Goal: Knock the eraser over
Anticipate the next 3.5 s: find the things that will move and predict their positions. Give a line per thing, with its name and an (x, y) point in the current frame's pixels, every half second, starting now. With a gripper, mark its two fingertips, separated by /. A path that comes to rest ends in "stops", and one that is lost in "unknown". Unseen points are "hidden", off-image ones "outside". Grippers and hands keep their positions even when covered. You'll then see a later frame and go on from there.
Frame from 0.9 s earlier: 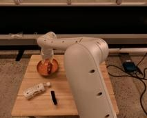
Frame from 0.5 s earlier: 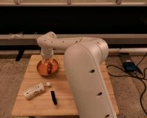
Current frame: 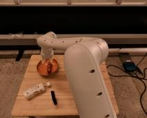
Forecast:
black rectangular eraser: (54, 98) (54, 98) (54, 98) (54, 98) (54, 98) (54, 98) (56, 98) (63, 97)
white robot gripper: (43, 64)/(51, 63) (43, 64)/(51, 63) (42, 65)/(51, 64) (41, 66)/(50, 65) (42, 68)/(51, 68) (44, 71)/(52, 71) (48, 73)/(56, 73) (58, 70)/(66, 71)

